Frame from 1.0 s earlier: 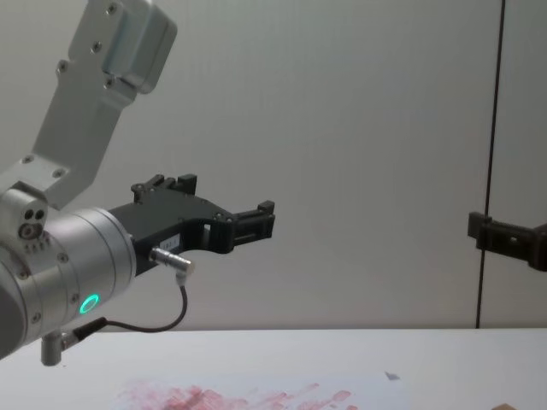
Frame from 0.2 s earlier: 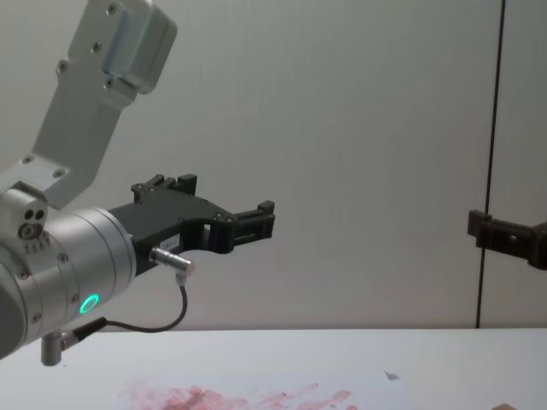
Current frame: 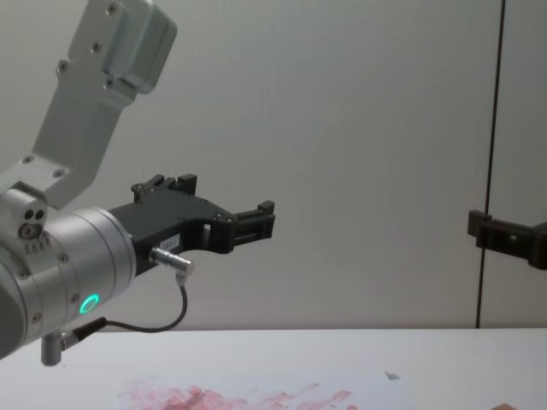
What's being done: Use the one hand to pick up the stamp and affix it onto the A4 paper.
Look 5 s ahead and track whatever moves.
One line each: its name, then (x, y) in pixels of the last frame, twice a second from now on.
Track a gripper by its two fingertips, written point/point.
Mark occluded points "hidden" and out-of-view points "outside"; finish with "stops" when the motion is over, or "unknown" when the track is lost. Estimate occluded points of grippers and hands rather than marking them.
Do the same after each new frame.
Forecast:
wooden stamp: (504, 407) (504, 407) (504, 407) (504, 407) (504, 407) (504, 407) (509, 407) (473, 374) (395, 337) (336, 359) hidden
right gripper: (474, 224)/(545, 203) (490, 249)/(545, 229) (522, 339)/(545, 316) outside outside outside outside (451, 372)/(477, 360) (387, 348)/(414, 337) (329, 372)/(356, 360) outside

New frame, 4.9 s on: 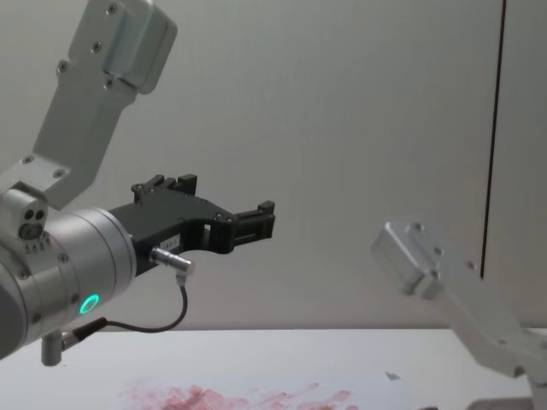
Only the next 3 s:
wooden stamp: hidden hidden (351, 389) (415, 323) (509, 354) (531, 386) (521, 399)
white paper with red marks: (264, 394) (272, 392) (279, 390) stops
right gripper: outside outside outside (407, 336)/(433, 326) (507, 369)/(528, 358) (532, 403)/(545, 393) outside

